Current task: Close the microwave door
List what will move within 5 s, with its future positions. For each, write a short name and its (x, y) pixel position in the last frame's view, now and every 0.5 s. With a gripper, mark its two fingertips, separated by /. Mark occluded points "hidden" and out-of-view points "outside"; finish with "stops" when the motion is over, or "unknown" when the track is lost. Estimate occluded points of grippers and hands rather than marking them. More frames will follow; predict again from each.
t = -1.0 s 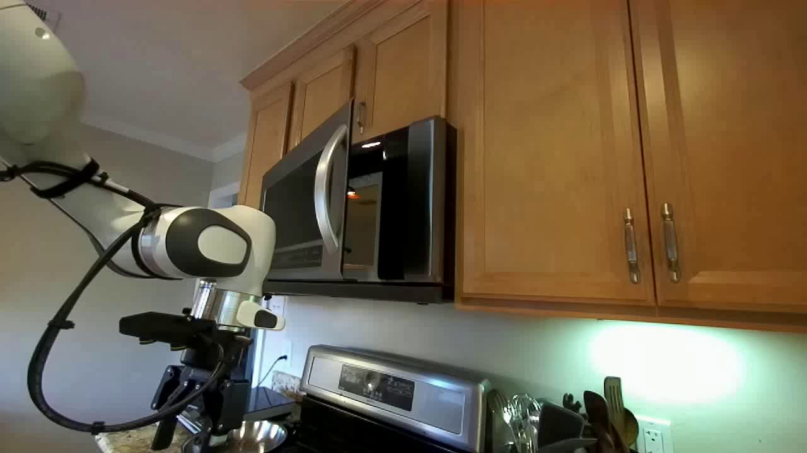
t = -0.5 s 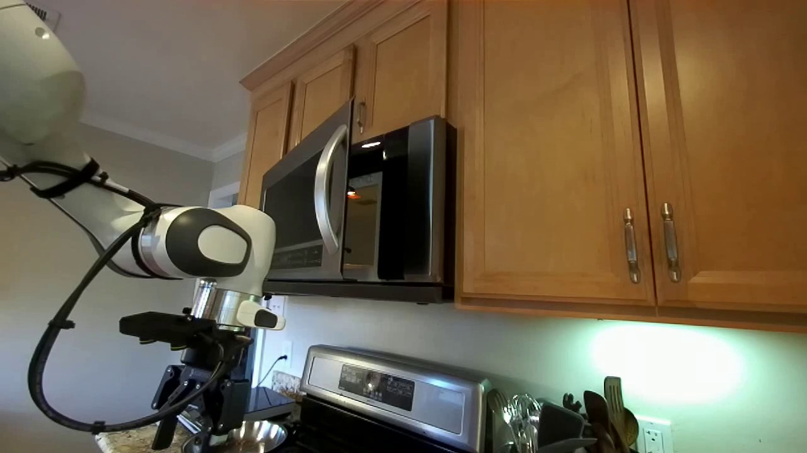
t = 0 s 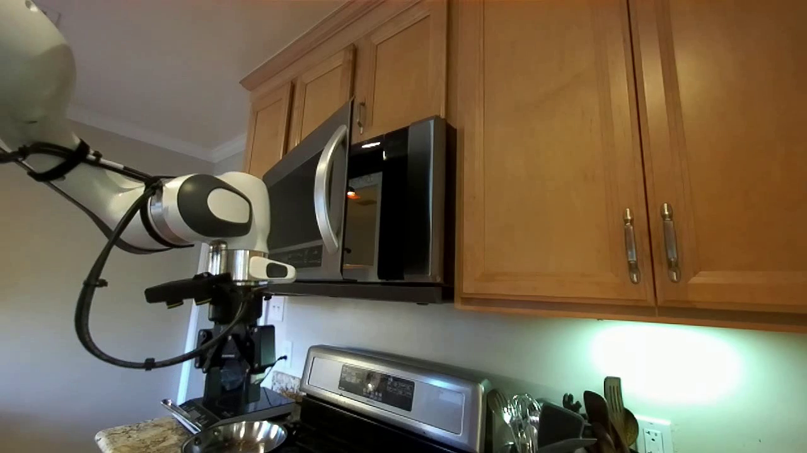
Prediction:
stainless steel microwave door: (304, 209) (304, 209) (304, 209) (304, 209) (308, 209) (318, 211) (328, 213) stops
black robot gripper: (209, 408)/(240, 408) (250, 326)/(269, 321) (291, 275)/(300, 269) (309, 256)/(315, 250) (323, 248)/(329, 242) (350, 261)/(357, 256) (377, 274)/(386, 269) (363, 286)/(373, 285) (350, 298)/(361, 301) (311, 316)/(326, 318) (270, 332)/(289, 332)

